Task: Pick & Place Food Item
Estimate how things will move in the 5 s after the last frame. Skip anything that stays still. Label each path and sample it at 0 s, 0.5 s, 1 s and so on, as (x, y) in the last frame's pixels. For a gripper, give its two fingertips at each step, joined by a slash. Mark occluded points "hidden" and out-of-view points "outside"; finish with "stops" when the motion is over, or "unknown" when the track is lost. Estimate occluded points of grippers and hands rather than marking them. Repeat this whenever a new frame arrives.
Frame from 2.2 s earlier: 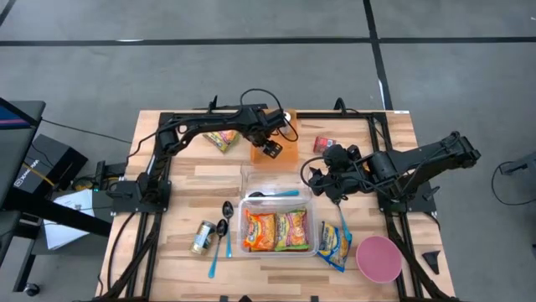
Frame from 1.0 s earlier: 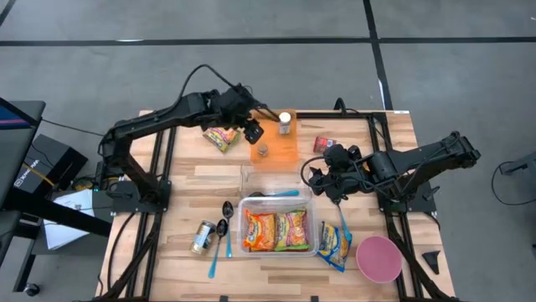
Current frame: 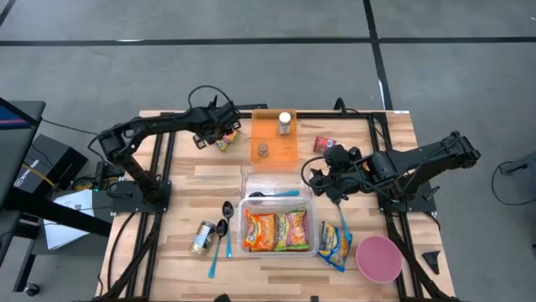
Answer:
green and pink snack packet: (222, 137) (222, 137) (221, 137) (222, 135) (224, 134) (220, 134) (220, 138) (225, 153) (237, 175) (249, 198) (253, 209)
robot's left gripper: (218, 135)/(225, 131) (217, 133)/(221, 128) (214, 137)/(218, 132) (217, 134)/(218, 132) (220, 133)/(220, 133) (215, 131)/(215, 131) (212, 135)/(212, 135) (218, 152)/(218, 152) (229, 172)/(229, 172) (242, 196)/(242, 196) (265, 213)/(265, 213)
robot's right gripper: (312, 169)/(326, 159) (312, 168)/(326, 158) (312, 167)/(326, 157) (312, 168)/(326, 159) (312, 168)/(326, 158) (312, 167)/(327, 157) (311, 168)/(326, 159) (311, 170)/(325, 162) (310, 171)/(324, 162) (312, 180)/(326, 170) (320, 194)/(333, 181)

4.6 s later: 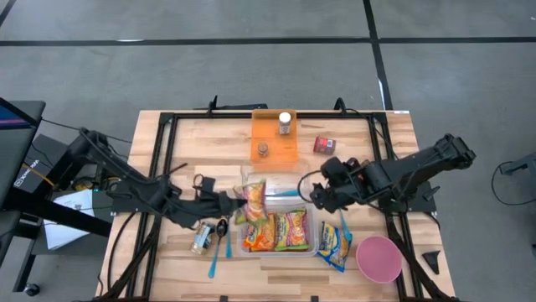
green and pink snack packet: (251, 202) (253, 211) (255, 219) (257, 227) (259, 228) stops
robot's left gripper: (247, 200)/(247, 200) (266, 215)/(266, 215) (256, 225)/(256, 225) (253, 225)/(253, 225) (256, 225)/(256, 225) (260, 227)/(260, 227) (259, 227)/(259, 227) (255, 229)/(259, 228) (250, 220)/(253, 220) (271, 219)/(271, 219) (262, 231)/(262, 231)
robot's right gripper: (314, 184)/(327, 173) (321, 196)/(333, 183) stops

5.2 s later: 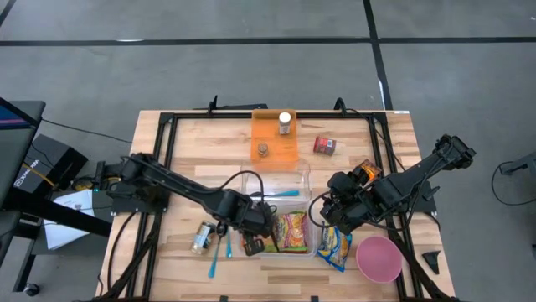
robot's left gripper: (257, 230)/(257, 230) (256, 228)/(256, 228) (256, 225)/(256, 225) (249, 204)/(249, 204) (235, 223)/(235, 223) (236, 218)/(236, 218) (215, 211)/(215, 211) (194, 224)/(200, 226) (191, 228)/(209, 235) (193, 227)/(211, 232) (191, 225)/(209, 226)
robot's right gripper: (322, 196)/(334, 182) (322, 195)/(334, 181) (322, 195)/(334, 181) (323, 197)/(335, 182) (331, 198)/(344, 185) stops

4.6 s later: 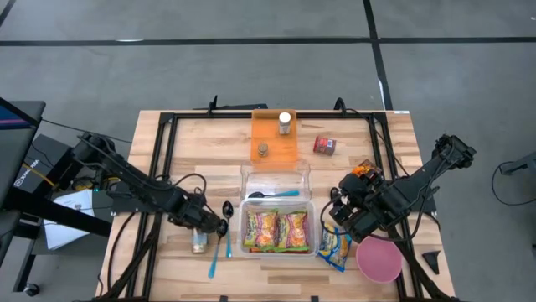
large spice jar with blue and white label: (200, 237) (199, 236) (197, 235) (202, 225) (212, 190) (234, 156) (256, 152) (269, 145) stops
robot's left gripper: (193, 225)/(211, 230) (190, 226)/(208, 227) (190, 225)/(204, 224) (196, 216)/(210, 213) (206, 180)/(215, 173) (224, 146)/(225, 137) (250, 139)/(249, 130) (260, 132)/(258, 123) stops
robot's right gripper: (333, 196)/(346, 183) (333, 197)/(347, 185) (333, 196)/(346, 183) (333, 197)/(346, 183) (332, 196)/(346, 183) (312, 189)/(324, 174) (287, 175)/(297, 156) (283, 164)/(295, 141) (273, 162)/(285, 138) (266, 162)/(278, 139) (266, 163)/(278, 140)

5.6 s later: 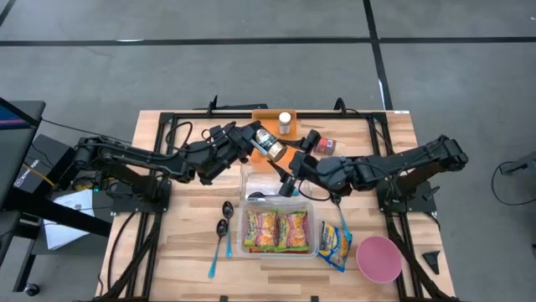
large spice jar with blue and white label: (270, 145) (271, 146) (287, 157) (307, 175) (317, 182) (302, 154) (289, 146) (284, 140) (284, 137) stops
robot's left gripper: (262, 131)/(260, 123) (260, 130)/(261, 120) (258, 129)/(262, 120) (253, 140)/(263, 145) (251, 206)/(253, 220) (234, 237)/(236, 250) (228, 242)/(231, 255) (224, 240)/(228, 254) (223, 238)/(227, 253) stops
robot's right gripper: (268, 160)/(278, 142) (271, 160)/(280, 143) (286, 165)/(296, 149) (308, 186)/(316, 170) (318, 189)/(323, 174) (303, 158)/(310, 146) (285, 140)/(293, 130) (277, 141)/(287, 133) (279, 133)/(291, 128) stops

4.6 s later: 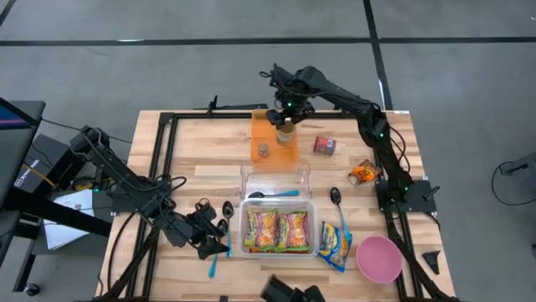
robot's right gripper: (279, 129)/(291, 126) (280, 132)/(292, 129) (279, 131)/(290, 129) (278, 129)/(289, 127) (278, 129)/(289, 127) (279, 129)/(291, 127) (279, 128)/(293, 125) (276, 123)/(291, 120) (284, 118)/(299, 111) (302, 120)/(312, 104) (324, 144)/(329, 127)

